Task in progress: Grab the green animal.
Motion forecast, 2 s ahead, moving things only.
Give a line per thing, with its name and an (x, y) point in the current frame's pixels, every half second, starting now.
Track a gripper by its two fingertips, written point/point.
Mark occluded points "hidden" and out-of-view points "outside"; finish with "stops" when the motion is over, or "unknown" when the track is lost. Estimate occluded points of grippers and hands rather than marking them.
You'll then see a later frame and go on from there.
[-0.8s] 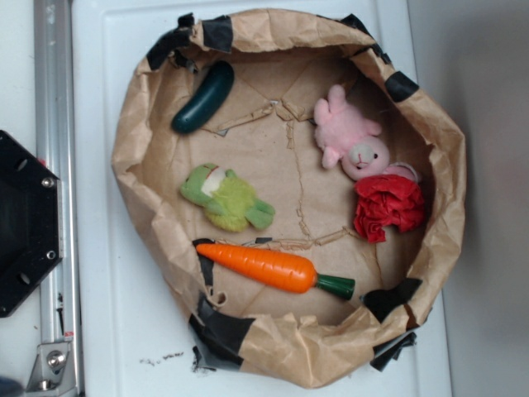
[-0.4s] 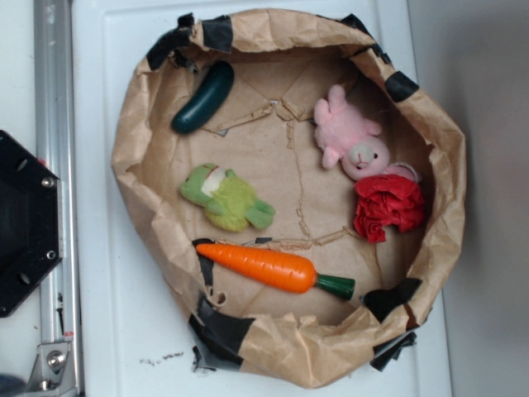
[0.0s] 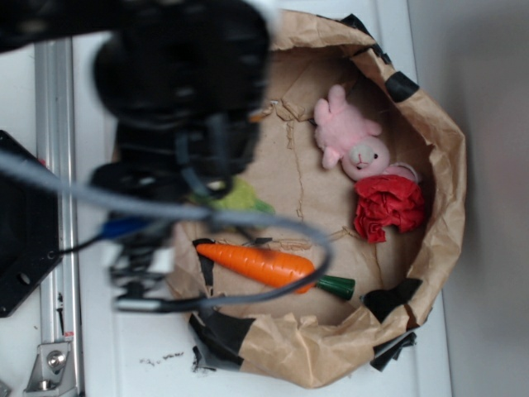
green plush animal: (226, 198) (226, 198) hidden hidden (256, 182)
orange toy carrot: (274, 270) (275, 271) (277, 279) (282, 286) (282, 287)
robot's right gripper: (149, 139)/(136, 240) (234, 110)/(227, 184) (226, 163)/(211, 232) (256, 196)/(245, 244) (270, 162)/(265, 213)

